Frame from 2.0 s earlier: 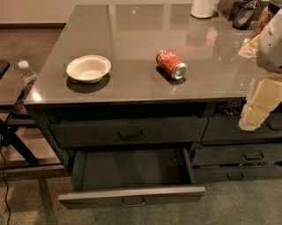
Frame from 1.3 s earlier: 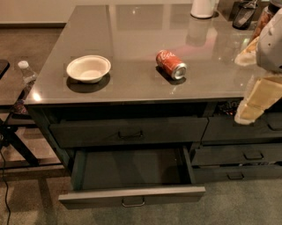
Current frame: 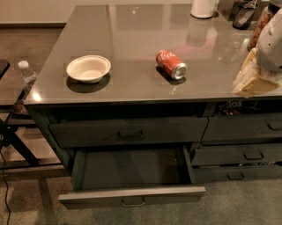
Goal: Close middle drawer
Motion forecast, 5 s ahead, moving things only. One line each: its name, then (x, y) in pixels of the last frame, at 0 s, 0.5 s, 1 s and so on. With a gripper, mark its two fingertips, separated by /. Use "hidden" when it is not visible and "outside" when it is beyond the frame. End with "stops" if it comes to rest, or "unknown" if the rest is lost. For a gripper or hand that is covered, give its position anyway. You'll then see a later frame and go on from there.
robot gripper: (236, 92)/(235, 88) (239, 101)/(238, 96) (238, 126)/(237, 121) (235, 138)/(234, 134) (229, 158)/(228, 154) (220, 181)/(220, 177) (218, 189)/(217, 185) (211, 201)/(210, 197) (201, 207)/(201, 202) (201, 209)/(200, 205) (195, 213)/(195, 209)

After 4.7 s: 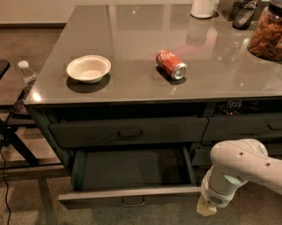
dark gray drawer with metal handle: (132, 177) (132, 177) (132, 177) (132, 177) (132, 177) (132, 177) (132, 177) (132, 177) (132, 165) (132, 163) (131, 161)
robot gripper: (200, 211)/(200, 207) (193, 214)/(193, 209) (187, 212)/(187, 208) (182, 209)/(182, 205) (178, 206)/(178, 202) (175, 203)/(175, 200) (175, 203)/(175, 200) (174, 209)/(176, 194) (172, 222)/(178, 177) (173, 218)/(177, 183) (174, 213)/(177, 189)

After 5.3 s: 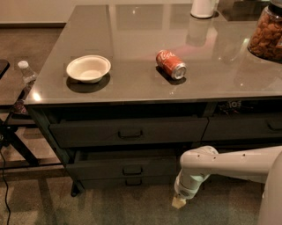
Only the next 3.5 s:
robot gripper: (175, 205)/(176, 198) (174, 200)/(174, 196) (171, 191)/(172, 187) (171, 182)/(172, 178) (170, 177)/(171, 173) (169, 174)/(170, 171) (169, 174)/(170, 169) (167, 181)/(171, 162)

